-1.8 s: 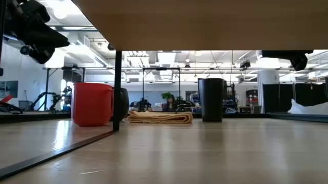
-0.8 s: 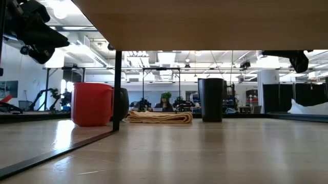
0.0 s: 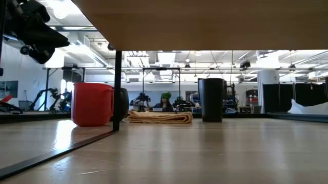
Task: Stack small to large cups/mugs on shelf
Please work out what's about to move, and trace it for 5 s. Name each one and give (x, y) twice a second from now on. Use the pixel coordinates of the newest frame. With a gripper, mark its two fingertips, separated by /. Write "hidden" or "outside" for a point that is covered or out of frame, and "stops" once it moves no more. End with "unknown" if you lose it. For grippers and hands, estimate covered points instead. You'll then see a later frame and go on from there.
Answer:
tall black tumbler: (211, 100) (211, 100) (211, 100) (211, 100) (233, 94) (244, 88) (255, 91) (251, 102) (240, 108) (232, 109) (228, 109)
right gripper: outside outside (219, 70)/(232, 73) (216, 88)/(228, 89) (232, 80)/(237, 80) (244, 70)/(247, 69) outside outside (223, 63)/(234, 68) (215, 82)/(221, 83) (206, 97)/(212, 96)

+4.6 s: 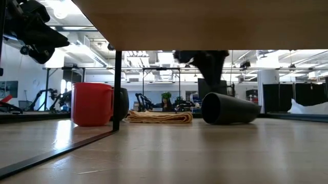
tall black tumbler: (230, 109) (228, 109) (227, 109) (237, 109) (249, 108) (252, 101) (252, 89) hidden hidden hidden hidden
right gripper: (212, 88)/(217, 88) (204, 99)/(210, 98) (202, 105)/(208, 104) (216, 104)/(220, 102) (235, 102)/(237, 100) (237, 92)/(240, 90) (235, 74)/(238, 72) outside outside outside outside

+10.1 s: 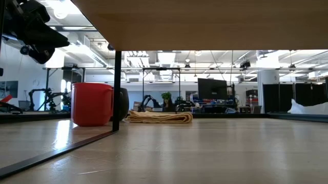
dark rounded mug: (115, 105) (115, 105) (115, 105) (115, 105) (115, 105) (115, 105) (115, 105) (115, 105) (116, 104) (118, 102) (119, 98)
left gripper: (69, 44)/(68, 39) (62, 27)/(61, 24) (55, 10)/(55, 9) (59, 5)/(61, 3) (72, 23)/(74, 19) (80, 41)/(83, 39) (89, 56)/(94, 54) (99, 71)/(104, 70) (105, 83)/(110, 81) (106, 89)/(111, 88) (107, 90)/(111, 89)

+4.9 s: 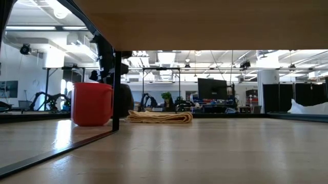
dark rounded mug: (119, 101) (122, 84) (124, 70) hidden hidden hidden hidden hidden hidden hidden hidden
left gripper: (107, 94)/(111, 93) (108, 76)/(112, 74) (108, 61)/(112, 59) outside outside outside outside outside outside outside outside

